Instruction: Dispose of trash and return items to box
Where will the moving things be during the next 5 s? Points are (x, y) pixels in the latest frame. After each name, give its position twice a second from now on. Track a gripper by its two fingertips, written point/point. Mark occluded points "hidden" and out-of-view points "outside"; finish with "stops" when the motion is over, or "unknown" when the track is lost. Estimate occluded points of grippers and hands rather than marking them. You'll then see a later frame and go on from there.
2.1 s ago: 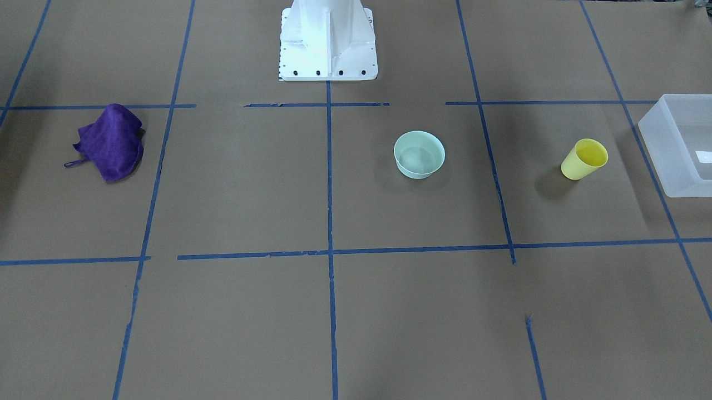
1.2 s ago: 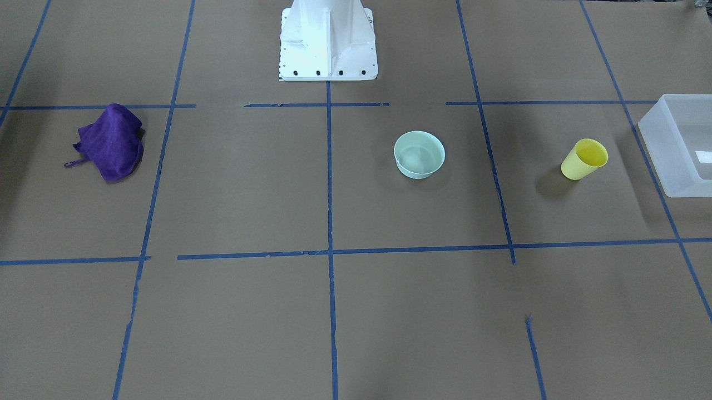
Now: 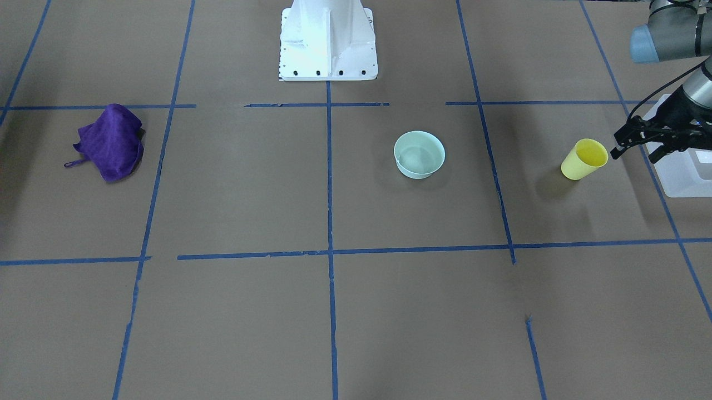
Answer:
yellow cup: (584, 159) (584, 159) (584, 158) (590, 153) (596, 147) (601, 141) hidden hidden hidden hidden hidden
robot's left gripper: (650, 161)/(614, 157) (623, 158)/(588, 154) (616, 161)/(587, 158) (602, 164)/(594, 163) (595, 157)/(594, 157) (624, 144)/(622, 143) (699, 147)/(697, 146) outside outside outside outside
robot's right gripper: outside outside outside outside outside outside (18, 165)/outside (95, 138)/(56, 139) (137, 130)/(99, 133) (143, 126)/(105, 128) (127, 128)/(106, 129)

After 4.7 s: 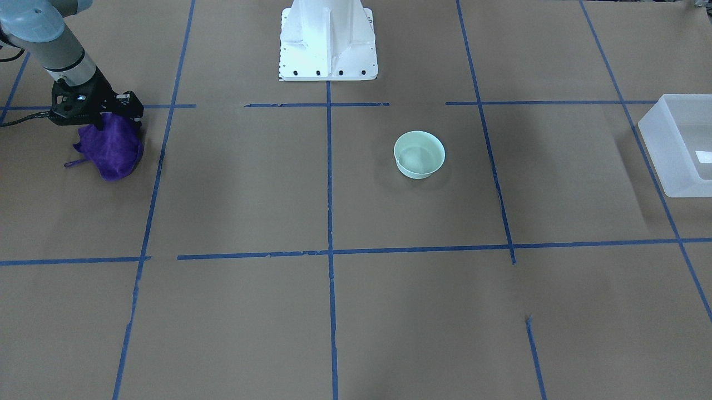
purple cloth: (110, 142) (100, 136) (91, 129) (72, 123) (29, 121) hidden hidden hidden hidden hidden hidden
robot's left gripper: outside outside outside outside outside outside (711, 145)/(700, 142) outside/(693, 132) outside outside (679, 149)/(636, 140)
robot's right gripper: (140, 126)/(104, 128) (115, 130)/(107, 130) (95, 120)/(93, 120) (70, 101)/(68, 101) (14, 96)/(11, 96) outside outside outside outside outside outside

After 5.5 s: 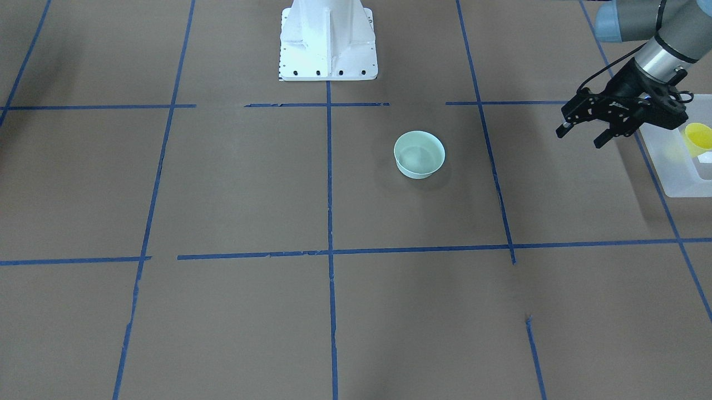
pale green bowl: (419, 154) (419, 154) (419, 154) (419, 154) (418, 153) (418, 152) (453, 153) (487, 153) (561, 163) (614, 171) hidden
robot's left gripper: (593, 146)/(558, 136) (527, 145)/(495, 136) (485, 150)/(454, 145) (458, 156)/(428, 155) (448, 157)/(429, 157) (435, 153)/(434, 153) (451, 144)/(450, 144) (497, 153)/(496, 153) (573, 164)/(572, 164) (708, 179)/(706, 179) outside

